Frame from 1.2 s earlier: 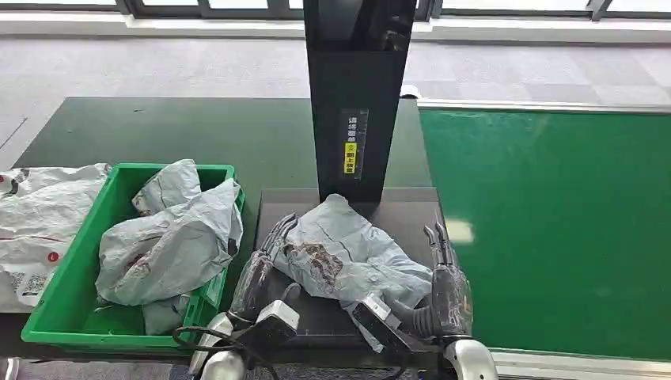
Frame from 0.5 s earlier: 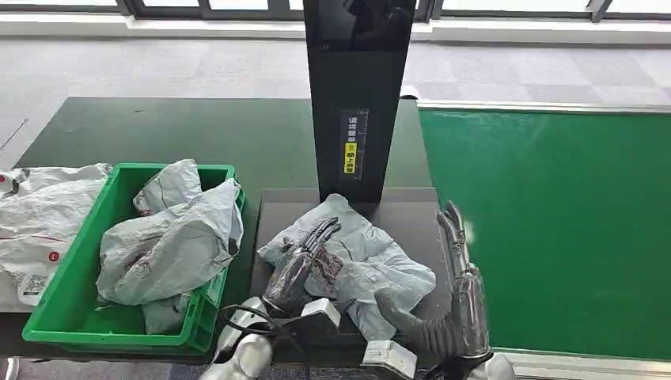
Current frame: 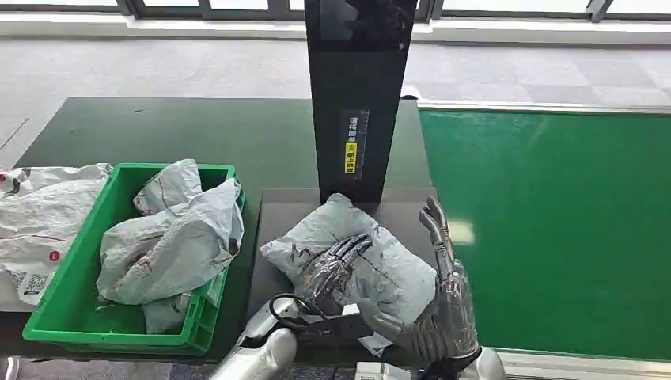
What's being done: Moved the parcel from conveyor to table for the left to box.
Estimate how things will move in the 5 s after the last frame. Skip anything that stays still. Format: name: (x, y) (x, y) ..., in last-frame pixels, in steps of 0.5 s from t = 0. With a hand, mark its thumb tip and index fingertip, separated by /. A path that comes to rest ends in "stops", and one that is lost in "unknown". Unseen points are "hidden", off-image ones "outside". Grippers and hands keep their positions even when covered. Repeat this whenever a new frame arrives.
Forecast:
gray plastic parcel with brown stain: (351, 267) (342, 256) (333, 245) (245, 211) (136, 172) (153, 199) (154, 210) stops
left robot hand: (348, 294)/(370, 241) (332, 278)/(334, 233) (317, 262)/(298, 225) (220, 222)/(189, 198) (104, 176)/(63, 167) (166, 191)/(133, 172) (167, 200)/(133, 168) (147, 220)/(109, 168) (148, 250)/(132, 183) (161, 279)/(180, 195) (172, 301)/(218, 205)
right robot hand: (363, 304)/(424, 212) (368, 312)/(436, 219) (374, 320)/(449, 225) (378, 324)/(457, 227) (381, 328)/(462, 227) (377, 329)/(457, 228) (378, 328)/(458, 225) (383, 333)/(455, 224) (386, 336)/(447, 227) (389, 335)/(439, 232) (391, 335)/(433, 235)

